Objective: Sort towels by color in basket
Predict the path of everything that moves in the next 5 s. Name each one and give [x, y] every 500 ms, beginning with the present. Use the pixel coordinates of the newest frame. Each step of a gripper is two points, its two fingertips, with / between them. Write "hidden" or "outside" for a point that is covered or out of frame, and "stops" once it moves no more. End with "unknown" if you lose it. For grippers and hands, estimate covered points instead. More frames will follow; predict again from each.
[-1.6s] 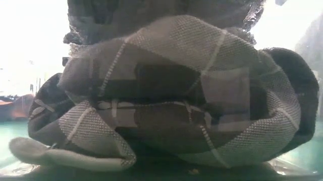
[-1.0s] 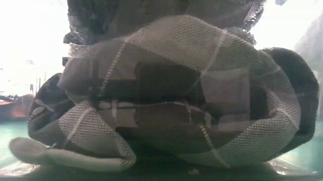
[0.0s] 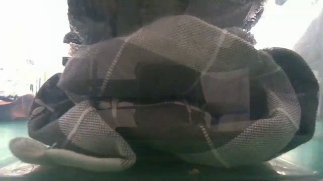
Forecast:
grey argyle cloth: [170, 98] [176, 98] [182, 98] [183, 98] [183, 98] [183, 98] [182, 99] stops
clear plastic bin: [161, 85] [165, 85] [169, 85] stops
black robot gripper: [122, 112]/[206, 112] [126, 112]/[210, 112] [130, 112]/[214, 112] [131, 112]/[215, 112] [131, 112]/[215, 112] [131, 112]/[215, 112] [131, 113]/[213, 113] stops

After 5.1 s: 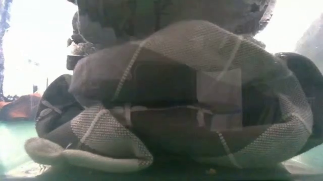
grey argyle cloth: [181, 101] [181, 101] [181, 101] [181, 101] [181, 101] [181, 101] [181, 100] [181, 100] [183, 102] [197, 101] [200, 100]
clear plastic bin: [169, 85] [169, 85] [169, 85] [169, 85] [169, 85] [169, 85] [169, 85] [169, 85] [169, 85] [177, 87] [179, 87]
black robot gripper: [130, 115]/[215, 115] [130, 115]/[215, 115] [130, 115]/[215, 115] [130, 115]/[215, 115] [130, 115]/[215, 115] [130, 115]/[215, 115] [129, 114]/[214, 114] [129, 114]/[214, 114] [131, 117]/[214, 117] [143, 115]/[229, 115] [146, 114]/[232, 114]

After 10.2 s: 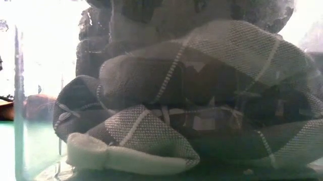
grey argyle cloth: [200, 101] [200, 101] [200, 101] [200, 101] [200, 101] [200, 101] [200, 90] [180, 99] [170, 105] [168, 103] [167, 101]
clear plastic bin: [182, 87] [182, 87] [182, 87] [182, 87] [182, 87] [182, 87] [182, 79] [170, 84] [163, 88] [161, 87] [159, 86]
black robot gripper: [147, 115]/[232, 115] [147, 115]/[232, 115] [147, 115]/[232, 115] [147, 115]/[232, 115] [147, 115]/[232, 115] [147, 115]/[232, 115] [147, 104]/[232, 104] [130, 112]/[215, 112] [121, 117]/[206, 117] [120, 115]/[204, 115] [119, 113]/[203, 113]

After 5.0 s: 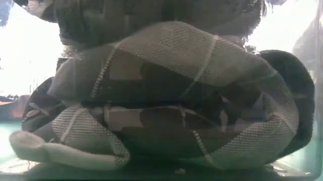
grey argyle cloth: [167, 101] [162, 100] [158, 99] [154, 99] [149, 98] [145, 98] [146, 100] [145, 99] [143, 97] [142, 94] [140, 93]
clear plastic bin: [159, 86] [157, 85] [154, 84] [151, 84] [147, 84] [144, 84] [144, 84] [144, 85] [145, 86] stops
black robot gripper: [119, 113]/[203, 113] [116, 111]/[199, 112] [113, 109]/[196, 111] [110, 107]/[191, 110] [106, 106]/[186, 109] [103, 106]/[182, 108] [103, 108]/[184, 110] [103, 107]/[184, 109] [103, 103]/[185, 106] [103, 100]/[186, 103] [103, 98]/[187, 101]

